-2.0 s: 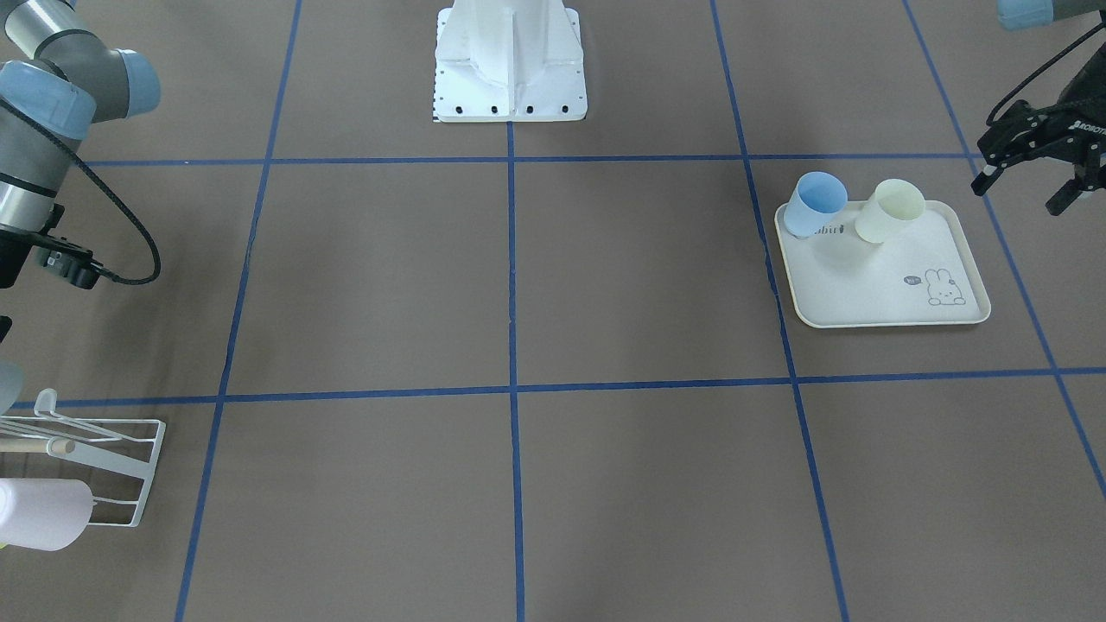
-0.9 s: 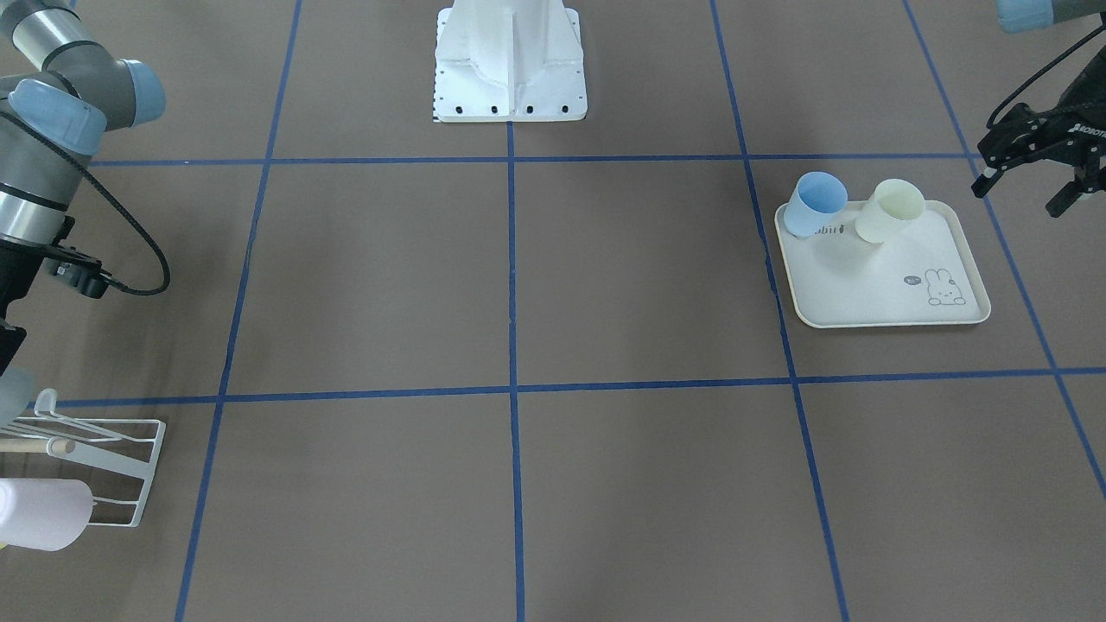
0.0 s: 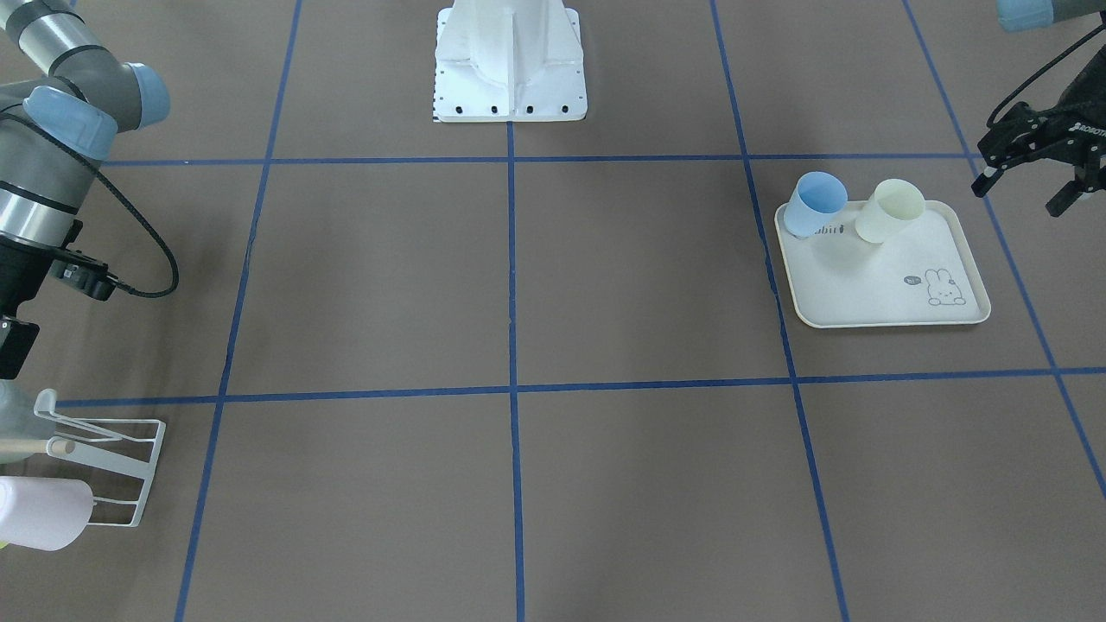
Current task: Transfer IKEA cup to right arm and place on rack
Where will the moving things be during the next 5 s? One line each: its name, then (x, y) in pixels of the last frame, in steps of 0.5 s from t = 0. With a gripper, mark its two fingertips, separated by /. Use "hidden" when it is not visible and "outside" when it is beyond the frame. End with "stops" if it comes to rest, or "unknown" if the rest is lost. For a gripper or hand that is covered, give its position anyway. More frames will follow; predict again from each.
cream white cup: (890, 211) (890, 211) (890, 211) (890, 211) (890, 211) (890, 211) (890, 211) (890, 211) (891, 212) (898, 210) (919, 199)
robot's left gripper: (1049, 212)/(979, 193) (1050, 212)/(980, 194) (1050, 215)/(980, 198) (1048, 217)/(979, 204) (1038, 212)/(973, 204) (1001, 207)/(940, 201) (978, 214)/(923, 208) (952, 212)/(903, 205) (926, 213)/(915, 212) (928, 213)/(927, 213) (969, 209)/(968, 208)
robot's right gripper: outside outside outside (117, 327)/(64, 352) (225, 286)/(153, 322) (290, 247)/(227, 292) (308, 244)/(250, 287) (309, 244)/(254, 288) (309, 245)/(254, 289) (315, 246)/(260, 290) (346, 242)/(294, 289)

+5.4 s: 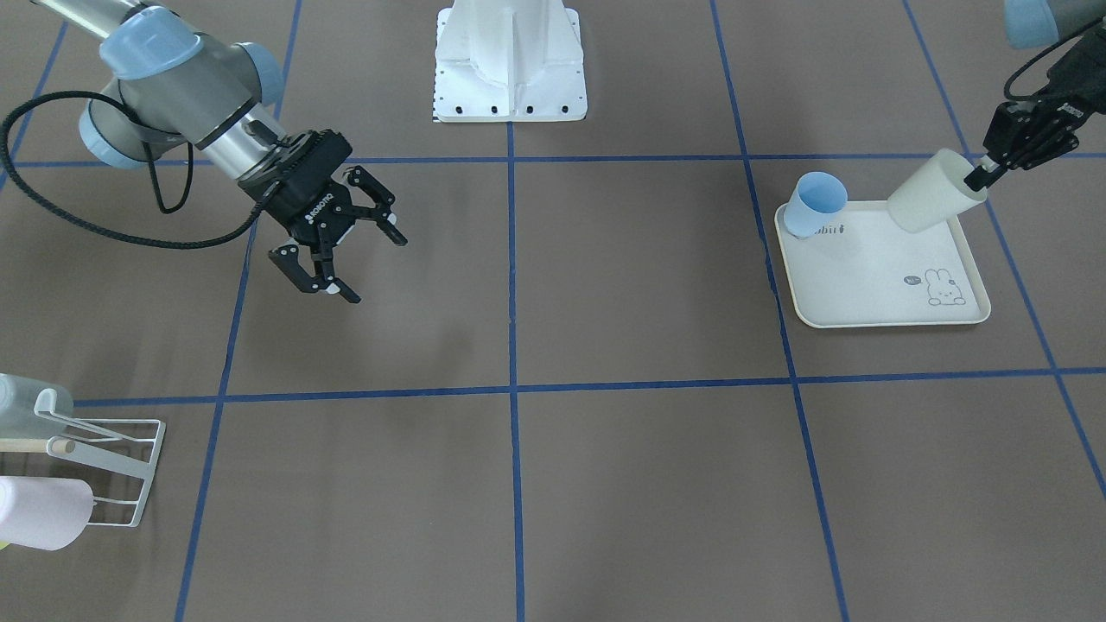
cream white cup: (935, 192) (817, 177) (699, 162) (590, 149) (558, 156) (526, 162) (501, 167) (500, 165) (467, 187) (423, 218) (380, 249)
robot's left gripper: (970, 187)/(970, 187) (900, 156)/(899, 155) (713, 141)/(713, 141) (625, 152)/(624, 151) (564, 159)/(563, 159) (543, 165)/(542, 165) (537, 170)/(536, 169) (539, 170)/(534, 169) (574, 184)/(539, 172) (668, 197)/(618, 181) (795, 184)/(735, 168)
robot's right gripper: (403, 245)/(360, 298) (461, 208)/(432, 263) (472, 189)/(450, 245) (484, 174)/(465, 230) (488, 167)/(469, 223) (497, 159)/(480, 215) (500, 156)/(484, 211) (503, 162)/(491, 203) (495, 175)/(482, 216) (464, 223)/(449, 262) (383, 243)/(367, 280)

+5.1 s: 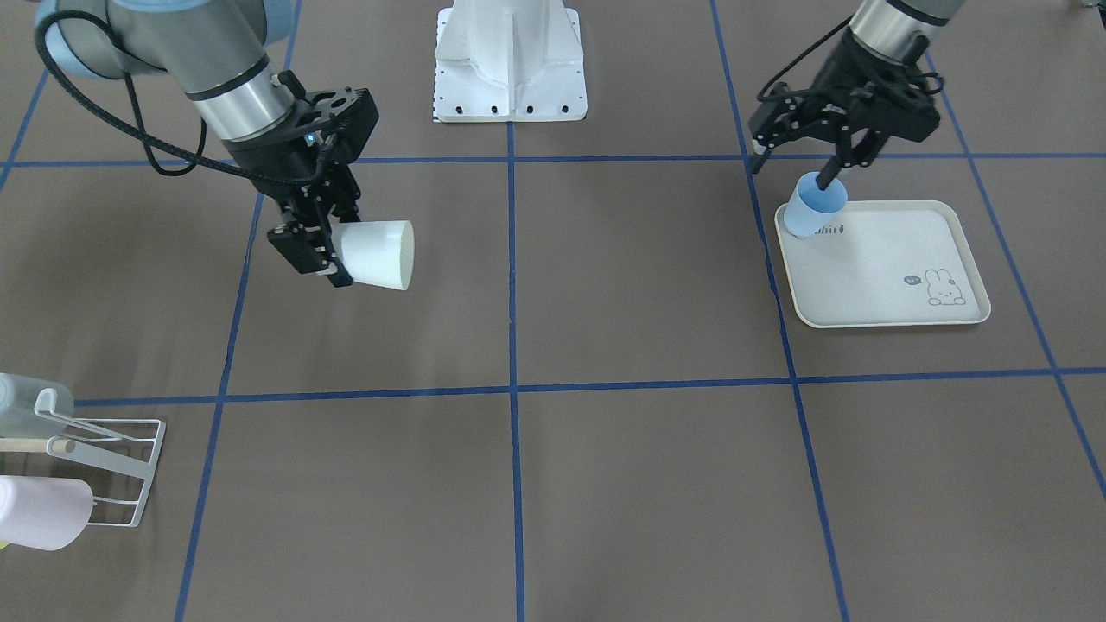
cream white cup: (373, 254) (175, 290) (107, 315) (64, 338) (45, 361) (44, 376) (41, 384) (38, 391) stops
robot's left gripper: (821, 186)/(759, 171) (946, 199)/(876, 182) (959, 200)/(889, 183) stops
robot's right gripper: (361, 245)/(345, 282) (163, 279)/(149, 317) outside outside outside/(1, 374) outside/(3, 393) outside outside/(0, 406) outside/(4, 412) outside/(7, 416) outside/(23, 418)

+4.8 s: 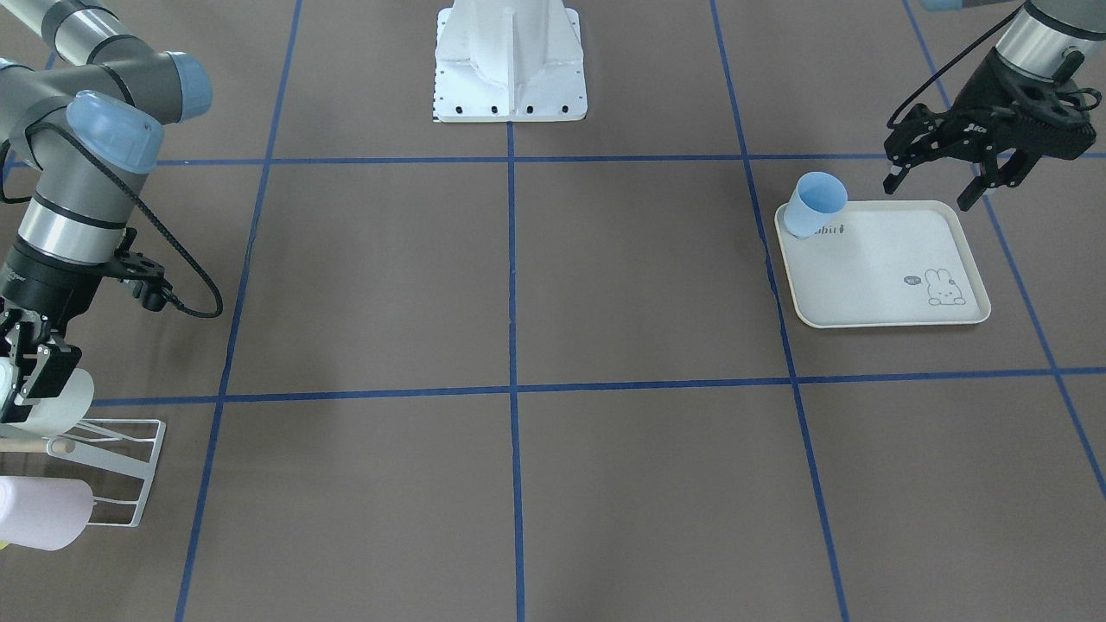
cream white cup: (41, 396) (51, 396) (59, 400) (67, 405) stops
robot's left gripper: (959, 206)/(890, 190) (959, 206)/(890, 190) (959, 206)/(890, 190) (960, 207)/(890, 191) (963, 209)/(894, 196) (964, 200)/(901, 190) (895, 193)/(840, 189) (874, 197)/(822, 197) (854, 199)/(816, 199) (840, 199)/(835, 199) (856, 197)/(854, 197)
robot's right gripper: outside/(14, 418) (3, 386)/(29, 418) (3, 383)/(31, 418) (15, 386)/(47, 423) (87, 376)/(104, 410) (213, 329)/(190, 366) (333, 284)/(282, 325) (373, 258)/(320, 305) stops

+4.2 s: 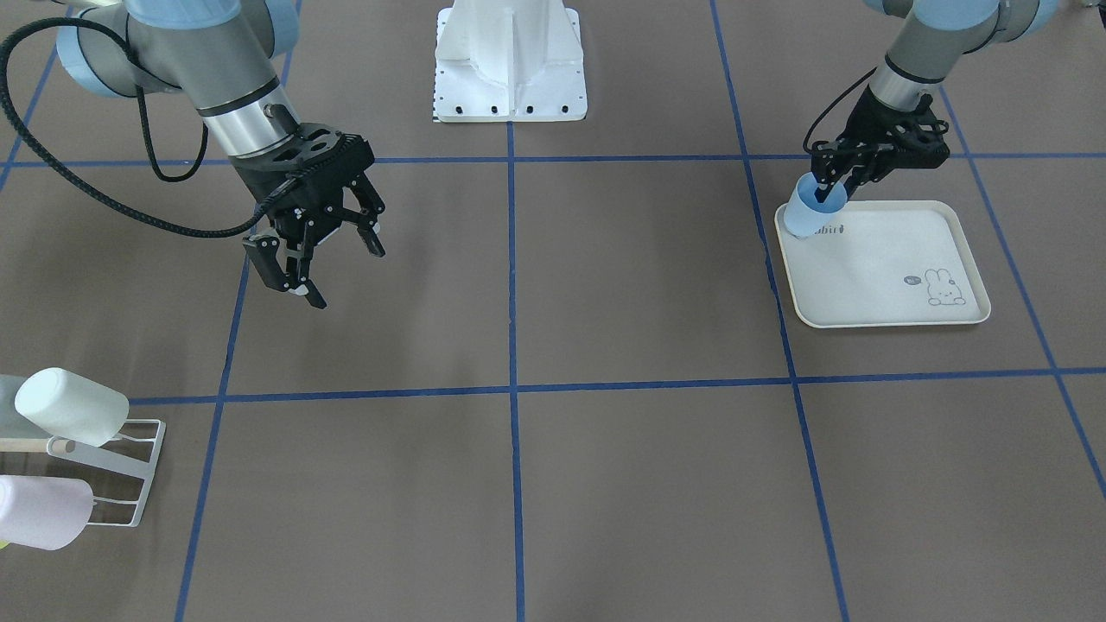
light blue cup: (814, 204) (820, 199) (826, 194) (823, 188) (734, 165) (645, 141) (569, 124) (543, 133) (518, 142) (512, 151) (509, 159)
robot's left gripper: (846, 200)/(818, 199) (845, 198)/(842, 198) (867, 198)/(865, 198) (853, 187)/(852, 186) (753, 167)/(752, 167) (637, 126)/(635, 126) (596, 135)/(595, 134) (562, 144)/(561, 144) (547, 151)/(546, 150) (545, 152)/(544, 151) (565, 160)/(545, 146)
robot's right gripper: (376, 257)/(323, 304) (376, 257)/(323, 303) (385, 252)/(334, 299) (433, 227)/(392, 277) (485, 192)/(455, 246) (498, 170)/(473, 226) (501, 159)/(480, 214) (507, 149)/(489, 202) (516, 140)/(500, 193) (517, 144)/(504, 189) (511, 156)/(499, 195)

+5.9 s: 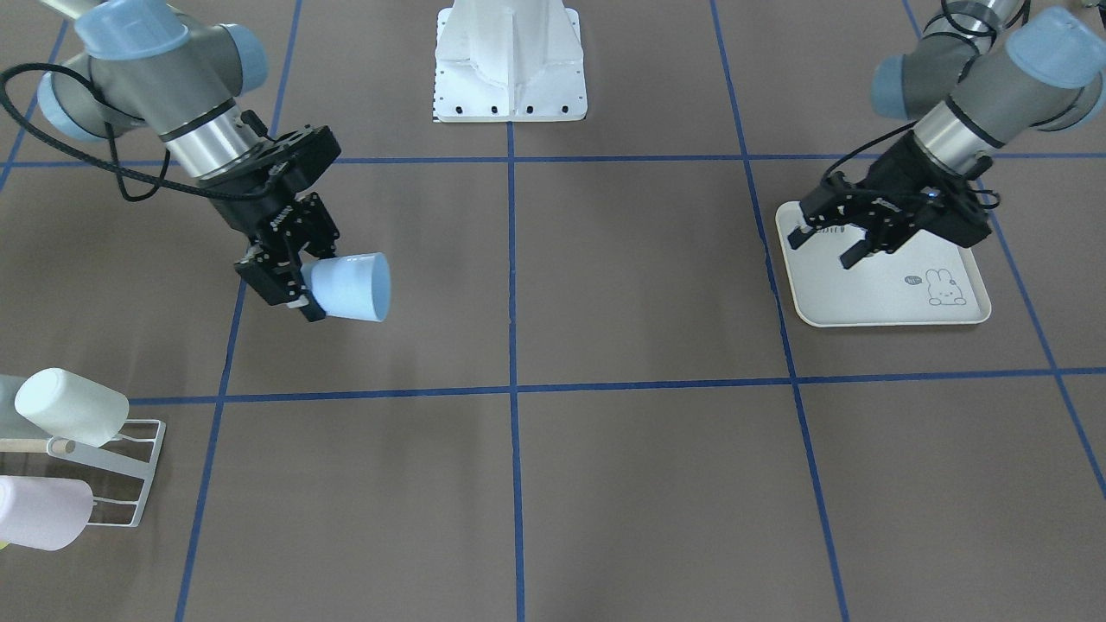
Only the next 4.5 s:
robot's left gripper: (839, 263)/(791, 243) (1037, 264)/(974, 245) (1083, 257)/(1015, 239) stops
robot's right gripper: (347, 282)/(326, 315) (93, 307)/(72, 338) outside outside outside outside outside outside outside outside

